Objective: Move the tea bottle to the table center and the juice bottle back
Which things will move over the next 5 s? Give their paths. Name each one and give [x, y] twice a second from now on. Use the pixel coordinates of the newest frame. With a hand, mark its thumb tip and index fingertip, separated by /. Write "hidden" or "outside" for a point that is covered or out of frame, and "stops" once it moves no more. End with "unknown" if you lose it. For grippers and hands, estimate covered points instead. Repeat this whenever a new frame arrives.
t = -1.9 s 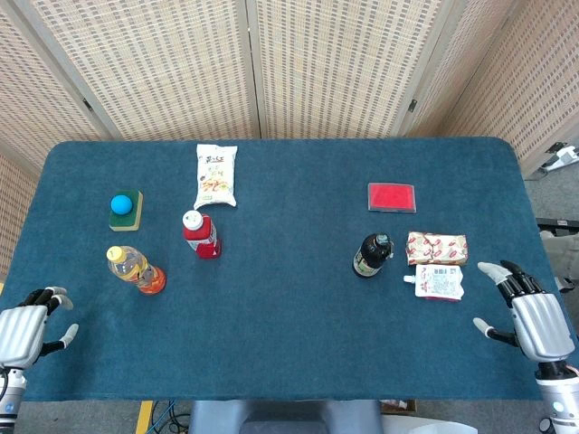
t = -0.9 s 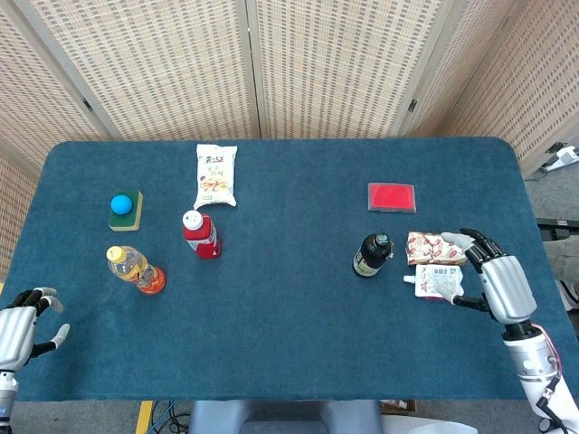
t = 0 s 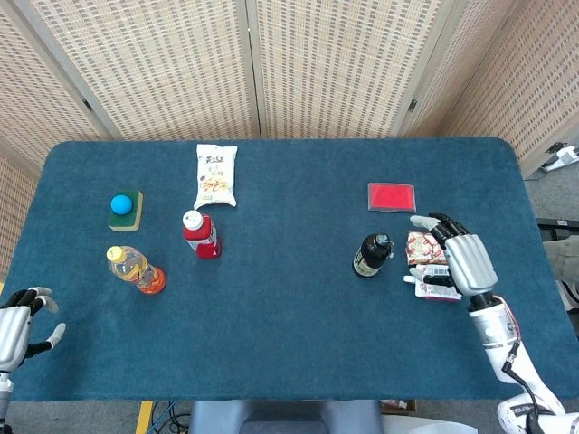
dark tea bottle: [372, 255] [372, 255] [372, 255] [372, 255] [371, 255] [360, 252] [334, 236] [313, 232] [301, 232] [293, 230] [291, 230]
left robot hand: [62, 325]/[56, 310] [61, 325]/[55, 311] [62, 326]/[56, 312] [62, 327]/[56, 312] [62, 327]/[55, 312] [61, 326]/[53, 312] [56, 325]/[48, 310] [50, 323]/[42, 308] [46, 323]/[38, 308] stops
right robot hand: [411, 269]/[412, 218] [394, 263]/[393, 213] [380, 267]/[377, 214] [373, 268]/[370, 217] [367, 267]/[366, 229] [356, 263]/[355, 229] [327, 249]/[325, 214] [306, 244]/[304, 210] [296, 243]/[292, 210] [288, 242]/[284, 210] [285, 241]/[282, 208]

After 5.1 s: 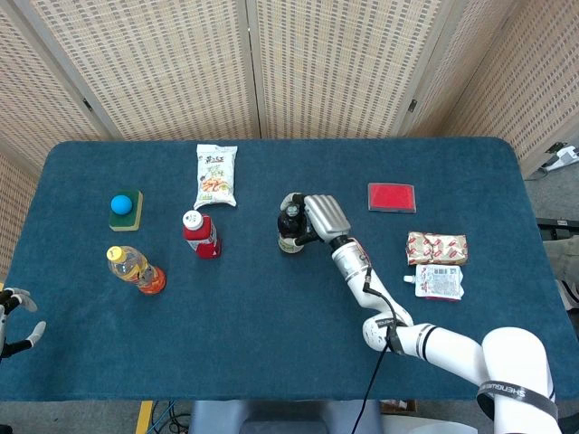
left robot hand: [42, 324]/[35, 309] [42, 323]/[34, 309] [42, 324]/[35, 309] [43, 324]/[35, 310] [44, 325]/[36, 311] [52, 327]/[45, 313] [54, 317]/[45, 297] [56, 301]/[43, 266] [63, 289]/[43, 247] [83, 281]/[62, 237] [108, 286]/[81, 236]
right robot hand: [285, 241]/[281, 208] [286, 241]/[282, 208] [289, 242]/[284, 210] [292, 242]/[286, 206] [291, 247]/[281, 186] [320, 241]/[313, 175] [390, 258]/[387, 191] [437, 293]/[436, 230] [447, 314]/[448, 252] [453, 323]/[455, 263] [453, 324]/[454, 263]

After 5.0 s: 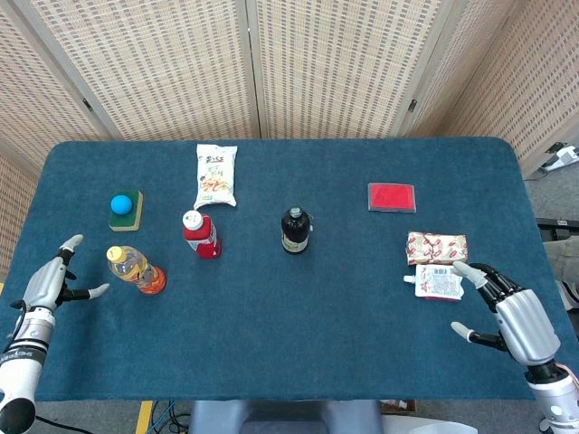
orange juice bottle with yellow cap: [136, 269] [136, 269] [136, 269] [135, 271] [138, 258] [137, 243] [140, 232] [139, 231] [134, 230] [130, 230] [129, 230]
left robot hand: [108, 286]/[81, 236] [131, 285]/[108, 236] [145, 285]/[124, 236] [146, 281]/[118, 250] [149, 267]/[120, 236] [148, 251]/[119, 221] [152, 240]/[122, 210] [151, 239]/[122, 209] [147, 238]/[116, 208] [143, 239]/[109, 208] [139, 239]/[107, 195]

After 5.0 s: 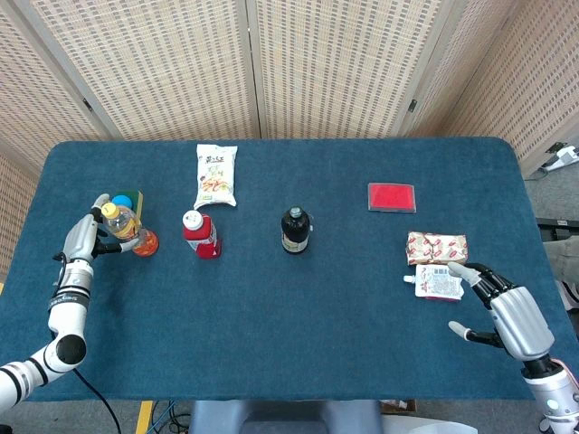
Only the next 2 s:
left robot hand: [139, 239]/[107, 195] [126, 255]/[96, 207] [104, 287]/[79, 234] [91, 314]/[75, 262] [86, 326]/[74, 277]
right robot hand: [450, 323]/[450, 263] [450, 323]/[448, 263] [457, 318]/[458, 260] [466, 314]/[470, 258] [473, 313]/[479, 258]

